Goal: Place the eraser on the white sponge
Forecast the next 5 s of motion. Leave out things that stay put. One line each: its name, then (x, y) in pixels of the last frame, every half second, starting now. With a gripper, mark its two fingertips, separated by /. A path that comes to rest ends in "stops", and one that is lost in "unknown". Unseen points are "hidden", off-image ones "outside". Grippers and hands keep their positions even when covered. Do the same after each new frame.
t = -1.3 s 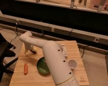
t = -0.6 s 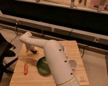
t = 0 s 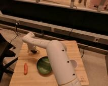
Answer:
black eraser: (34, 52) (33, 51) (33, 51) (33, 51) (33, 51) (32, 51) (32, 50) (32, 50) (31, 50) (31, 50) (30, 50)
robot's right gripper: (39, 52)/(29, 53) (39, 51)/(29, 52) (37, 52)/(30, 53) (34, 52)/(33, 52) (34, 52)/(33, 52) (33, 51)/(32, 51) (33, 51)/(32, 51) (32, 51)/(31, 51) (32, 51)/(31, 52) (31, 52)/(30, 52) (30, 52)/(29, 52)

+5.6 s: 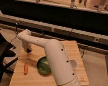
black eraser: (29, 51) (28, 51) (32, 50) (36, 49) (40, 49) (43, 49) (46, 49) (48, 49) (49, 50) (51, 50) (52, 50)
robot's right gripper: (29, 52)/(28, 52) (29, 52)/(27, 52) (32, 51)/(31, 51) (37, 50)/(35, 50) (40, 50)/(39, 49) (44, 50)/(42, 50) (46, 50)/(45, 50) (48, 50)/(47, 50) (49, 50)/(48, 50) (51, 51)/(50, 51) (52, 51)/(51, 51)

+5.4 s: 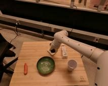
robot's right gripper: (53, 52)/(52, 51) (53, 52)/(52, 51) (53, 52)/(52, 51) (54, 52)/(53, 51) (54, 52)/(52, 51) (53, 52)/(52, 51) (54, 52)/(52, 51) (53, 52)/(52, 51) (53, 52)/(52, 51) (54, 52)/(52, 51) (55, 53)/(50, 51)

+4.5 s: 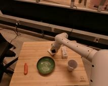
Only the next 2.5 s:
robot's right gripper: (54, 52)/(52, 51) (55, 53)/(50, 51) (55, 53)/(50, 51) (55, 53)/(50, 51) (56, 53)/(49, 51) (57, 53)/(49, 50)

